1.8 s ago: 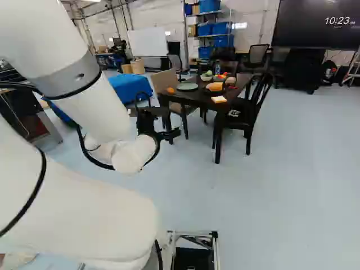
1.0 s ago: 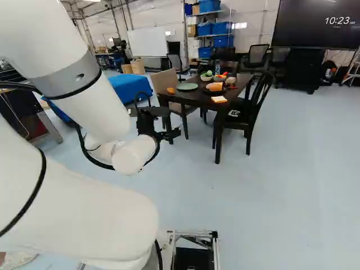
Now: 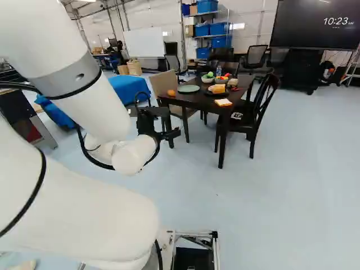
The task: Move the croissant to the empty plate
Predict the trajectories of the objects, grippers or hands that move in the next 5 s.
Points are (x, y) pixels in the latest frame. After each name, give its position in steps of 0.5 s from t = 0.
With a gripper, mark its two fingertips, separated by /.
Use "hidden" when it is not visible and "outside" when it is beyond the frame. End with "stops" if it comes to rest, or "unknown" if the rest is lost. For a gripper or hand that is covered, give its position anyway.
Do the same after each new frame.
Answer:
golden brown croissant: (171, 93) (173, 96) (174, 99) (168, 104) hidden (155, 117) (152, 121) (151, 125) (150, 128) stops

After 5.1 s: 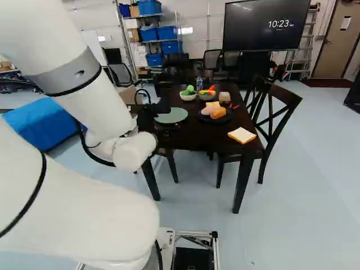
black gripper with orange fingertips: (179, 127)/(169, 109) (179, 120)/(168, 101) (175, 118)/(160, 102) (170, 115)/(151, 104) (167, 113)/(144, 107) (163, 111)/(138, 111) (159, 110)/(135, 115) (156, 110)/(132, 118) (155, 111)/(129, 117) (153, 111)/(126, 117) (152, 111)/(124, 117)

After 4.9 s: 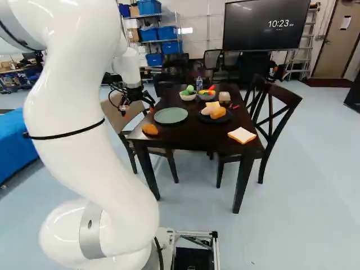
black gripper with orange fingertips: (152, 111)/(124, 116) (153, 112)/(127, 118) (154, 113)/(130, 119) (151, 113)/(131, 122) (148, 115)/(132, 124) (146, 116)/(132, 126) (149, 118)/(135, 128) (151, 120)/(138, 130) (153, 121)/(140, 131) stops

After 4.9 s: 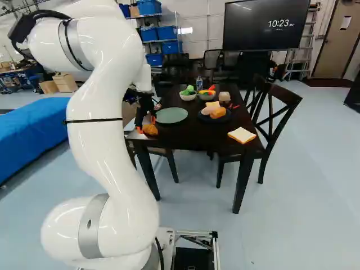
golden brown croissant: (150, 129) (150, 129) (150, 129) (150, 130) (150, 130) (153, 126) (158, 120) (163, 113) (167, 110) stops
black gripper with orange fingertips: (154, 124)/(141, 134) (153, 124)/(142, 134) (152, 125)/(143, 134) (152, 125)/(144, 134) (151, 126)/(145, 133) (153, 122)/(148, 129) (158, 115)/(152, 122) (163, 108)/(157, 115) (167, 105)/(161, 112) (168, 106)/(162, 112) (169, 107)/(164, 113)

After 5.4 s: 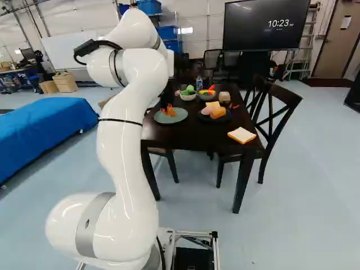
black gripper with orange fingertips: (170, 107)/(165, 114) (172, 106)/(163, 114) (173, 104)/(161, 112) (171, 101)/(159, 109) (169, 98)/(157, 105) (169, 95)/(155, 102) (169, 95)/(155, 102) (170, 95)/(156, 104) (172, 96)/(157, 106) (174, 98)/(158, 109) (177, 101)/(159, 111)

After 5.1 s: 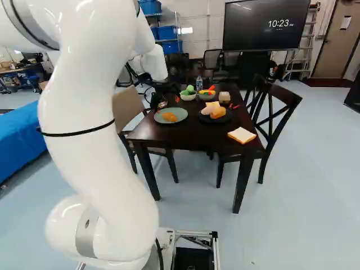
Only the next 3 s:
black gripper with orange fingertips: (178, 102)/(159, 111) (181, 106)/(159, 111) (182, 111)/(159, 109) (182, 116)/(162, 105) (181, 122)/(167, 104) (180, 126)/(169, 107) (179, 128)/(169, 111)

